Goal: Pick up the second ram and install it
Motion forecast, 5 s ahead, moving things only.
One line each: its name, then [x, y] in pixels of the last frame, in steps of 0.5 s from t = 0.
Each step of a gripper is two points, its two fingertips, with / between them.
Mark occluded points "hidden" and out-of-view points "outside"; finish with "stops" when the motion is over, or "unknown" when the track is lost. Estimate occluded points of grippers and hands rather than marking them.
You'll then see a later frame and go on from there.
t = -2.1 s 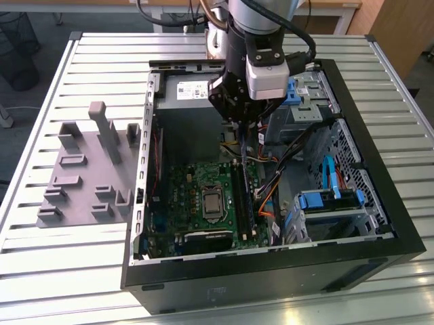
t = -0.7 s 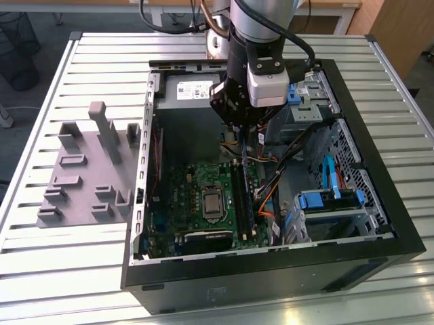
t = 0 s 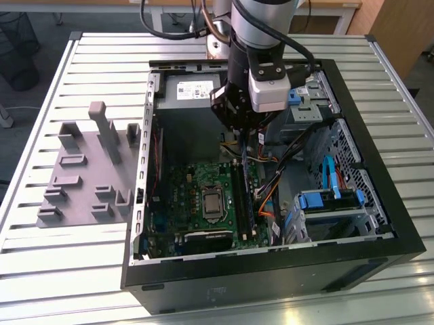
RAM stick: [243, 140] [243, 143] [243, 145] [242, 147] [242, 148] [242, 150] [241, 152] [241, 154] [241, 156] [240, 158] [240, 161]
robot gripper: [240, 135]/[248, 135] [240, 138]/[247, 138] [239, 141]/[247, 141] [239, 142]/[246, 142] [239, 143]/[246, 143] [238, 145]/[246, 145] [238, 147]/[245, 147] [237, 149]/[245, 149] [237, 151]/[245, 151] [237, 154]/[244, 154] [237, 156]/[244, 156]

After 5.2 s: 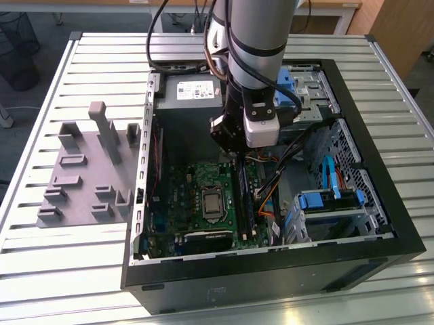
RAM stick: [240, 162] [240, 164] [240, 166] [240, 166] [240, 168] [240, 170] [240, 172] [240, 174] [240, 176] stops
robot gripper: [237, 157]/[244, 157] [236, 160]/[244, 160] [236, 162]/[243, 162] [237, 162]/[243, 162] [237, 164]/[243, 164] [237, 166]/[243, 166] [237, 168]/[243, 168] [237, 170]/[243, 170] [237, 172]/[243, 172] stops

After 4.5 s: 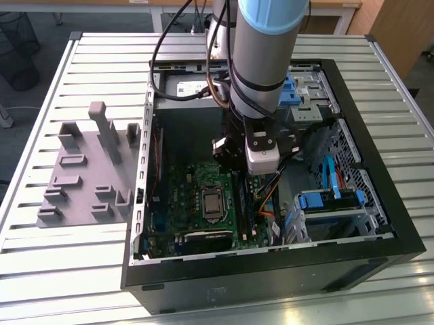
RAM stick: [240, 179] [240, 179] [240, 180] [240, 182] [240, 185] [240, 187] [241, 189] [241, 189] [241, 191] stops
robot gripper: [237, 175]/[243, 175] [237, 175]/[243, 175] [237, 176]/[243, 176] [237, 178]/[244, 178] [237, 181]/[244, 181] [237, 183]/[244, 183] [237, 185]/[244, 185] [237, 185]/[244, 185] [237, 187]/[244, 187] stops

